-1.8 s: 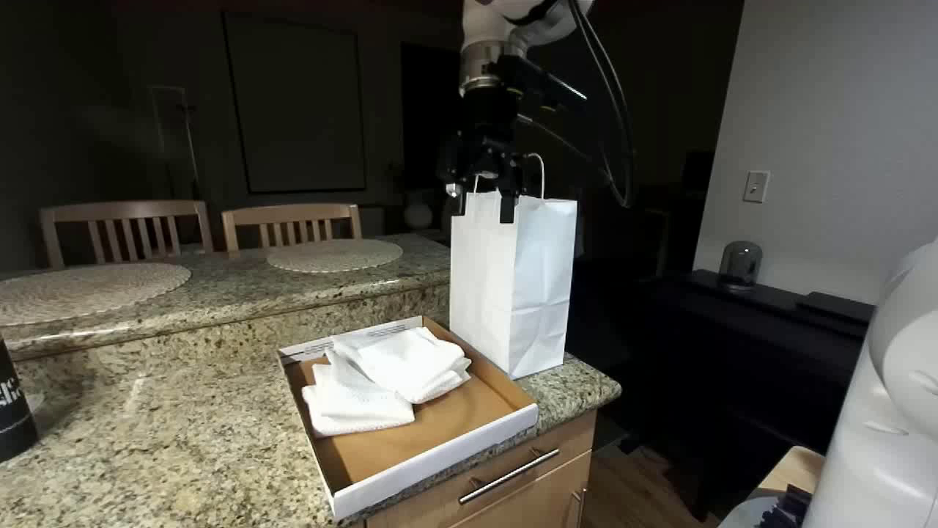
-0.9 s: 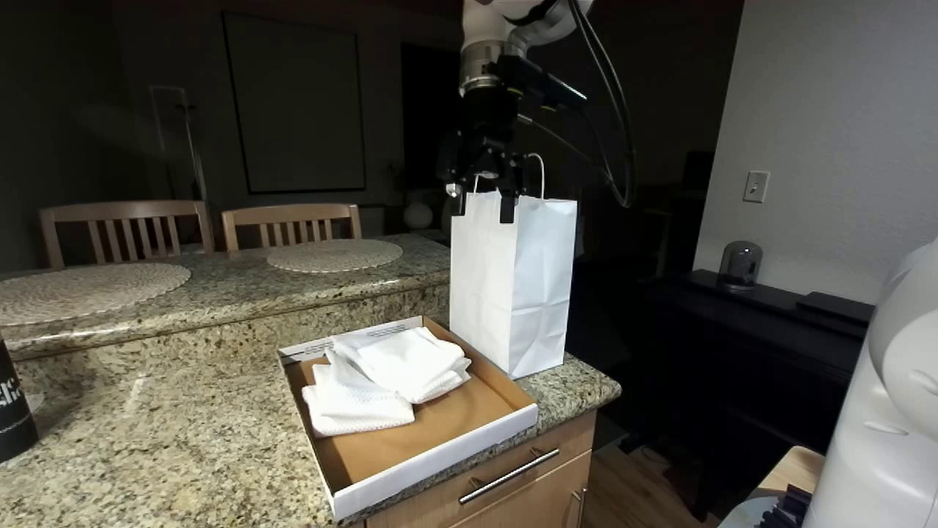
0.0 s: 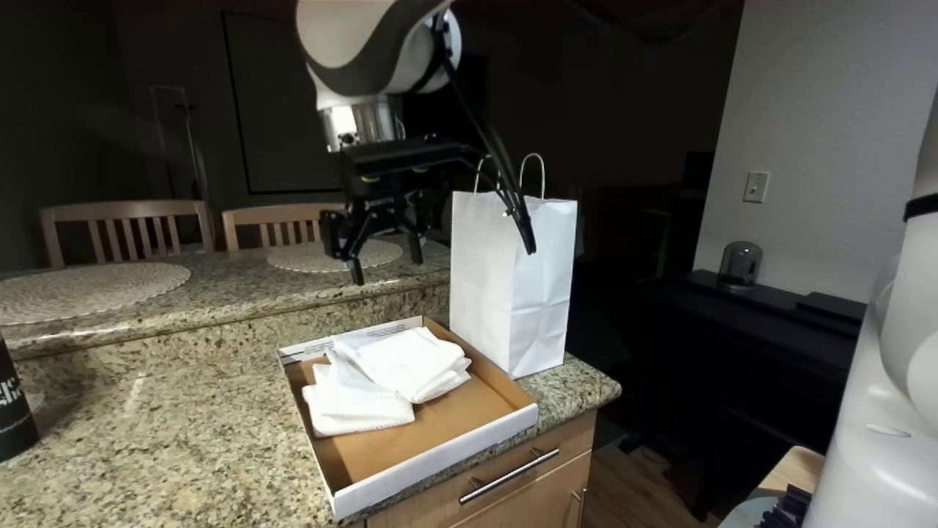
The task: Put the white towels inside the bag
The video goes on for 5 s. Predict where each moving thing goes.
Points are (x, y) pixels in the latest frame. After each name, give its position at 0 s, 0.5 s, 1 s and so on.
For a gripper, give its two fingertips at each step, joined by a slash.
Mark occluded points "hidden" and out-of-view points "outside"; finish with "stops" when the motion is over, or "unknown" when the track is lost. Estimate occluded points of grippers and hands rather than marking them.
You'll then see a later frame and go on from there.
white towel: (410, 362) (410, 362) (410, 362) (414, 360) (418, 358) (418, 357) (418, 356) (421, 357) (434, 358) (446, 360) (447, 364)
white towel: (394, 359) (394, 359) (394, 359) (398, 357) (402, 355) (402, 354) (402, 353) (404, 354) (416, 354) (427, 353) (427, 355)
white towel: (355, 399) (355, 399) (355, 399) (355, 399) (355, 399) (355, 399) (355, 399) (355, 399) (362, 394) (371, 388) (369, 390)
gripper: (417, 263)/(363, 282) (431, 319)/(382, 343) (431, 347)/(384, 372) (431, 341)/(387, 362) (427, 338)/(384, 359) (423, 329)/(383, 354) (415, 332)/(375, 356) (423, 338)/(385, 363) (434, 338)/(396, 362) (451, 340)/(416, 365) (438, 354)/(415, 370)

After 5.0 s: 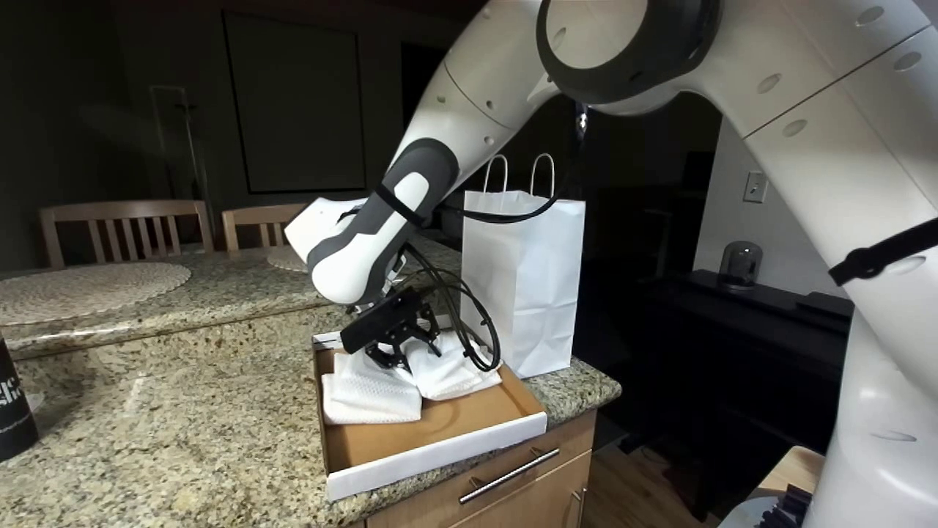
white towel: (447, 364) (446, 367) (430, 348) (410, 315) (399, 239) (425, 128) (510, 62) (528, 97) (528, 133) (527, 164) (529, 187)
gripper: (438, 354)/(415, 370) (423, 367)/(416, 371) (413, 340)/(406, 344) (398, 283)/(390, 285) (387, 215)/(379, 216) (420, 101)/(412, 100) (513, 36)/(507, 35) (533, 73)/(527, 72) (515, 119)/(510, 119) (522, 138)/(518, 138) (526, 154)/(519, 154)

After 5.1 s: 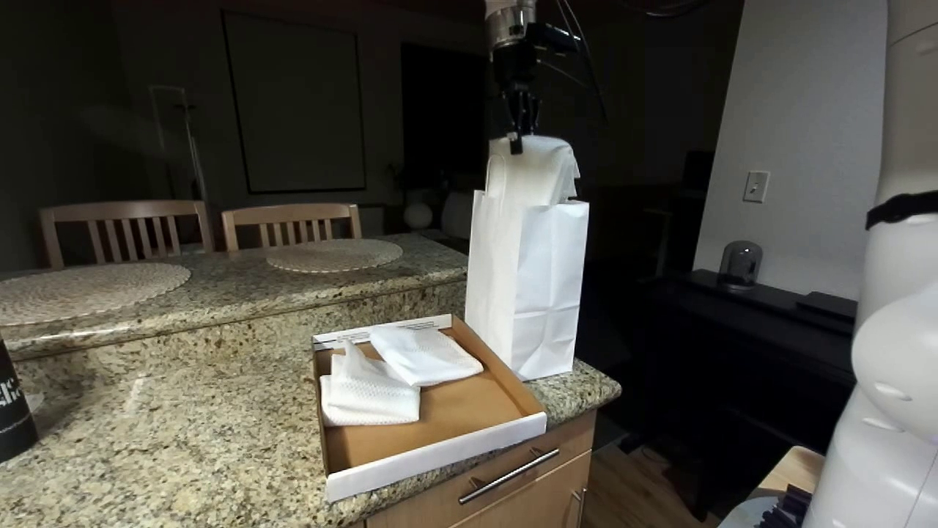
gripper: (527, 154)/(518, 155) (520, 130)/(497, 127) (455, 100)/(423, 93) (375, 167)/(325, 163) (403, 285)/(354, 292) (419, 316)/(373, 329) (424, 340)/(381, 356) (415, 343)/(372, 360) (426, 343)/(388, 359) (423, 347)/(406, 355) (415, 341)/(411, 343)

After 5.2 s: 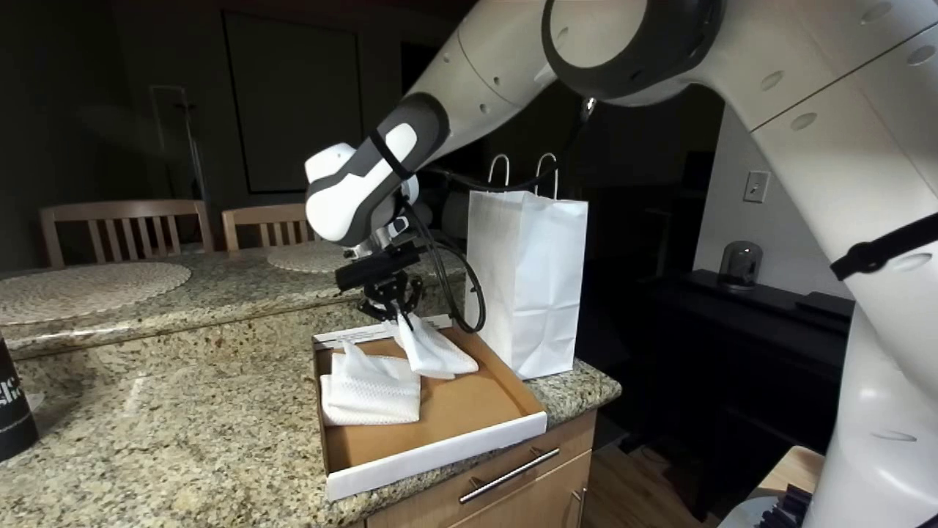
white towel: (431, 348) (400, 300) (397, 201) (436, 85) (498, 59) (505, 116) (514, 151) (524, 172) (529, 180) hidden hidden
gripper: (411, 330)/(406, 332) (396, 273)/(390, 275) (399, 178)/(393, 180) (439, 54)/(433, 53) (504, 30)/(500, 29) (507, 100)/(504, 100) (513, 133)/(510, 132) (524, 155)/(521, 155) (529, 164)/(521, 163) (526, 139)/(502, 132) (457, 112)/(420, 103)

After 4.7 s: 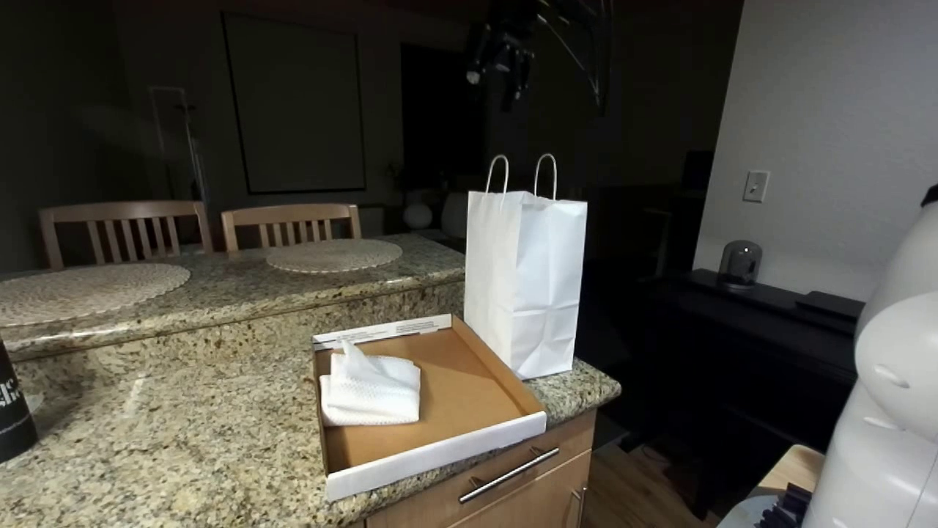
white towel: (369, 390) (369, 390) (369, 390) (369, 390) (367, 388) (364, 386) (362, 384) (365, 380) (371, 377) (356, 328) (341, 279)
gripper: (507, 115)/(476, 104) (419, 151)/(376, 151) (406, 269)/(366, 291) (408, 287)/(370, 308) (410, 320)/(375, 347) (406, 378)/(385, 419) (388, 385)/(377, 430) (391, 388)/(385, 417) (397, 391)/(395, 398) (398, 377)/(395, 380) (377, 314)/(373, 316)

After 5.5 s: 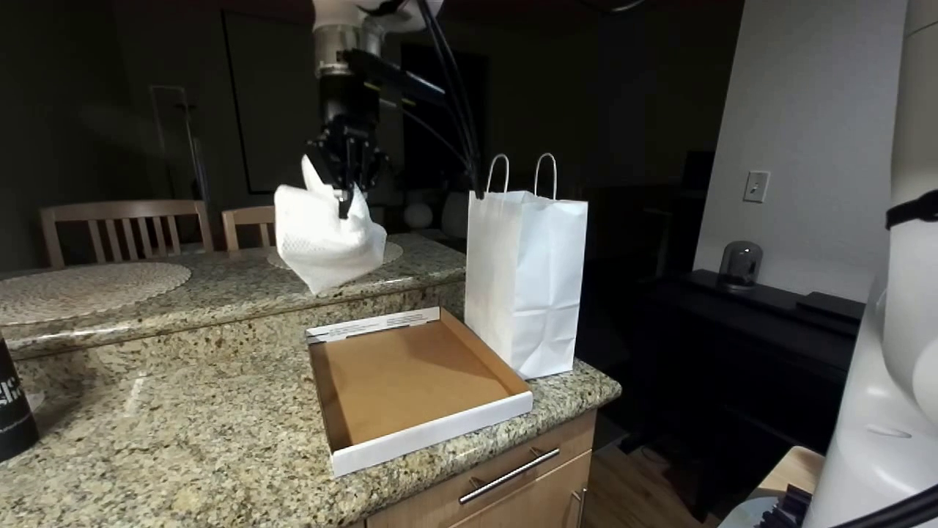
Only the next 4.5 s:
white towel: (327, 233) (391, 197) (454, 162) (499, 151) (492, 137) (485, 119) (487, 136) (490, 154) (512, 165) (519, 147)
gripper: (355, 222)/(350, 222) (405, 124)/(399, 122) (492, 93)/(488, 92) (519, 151)/(515, 150) (507, 147)/(504, 146) (513, 110)/(509, 108) (514, 120)/(511, 118) (513, 157)/(509, 155) (535, 178)/(532, 176) (539, 149)/(535, 146)

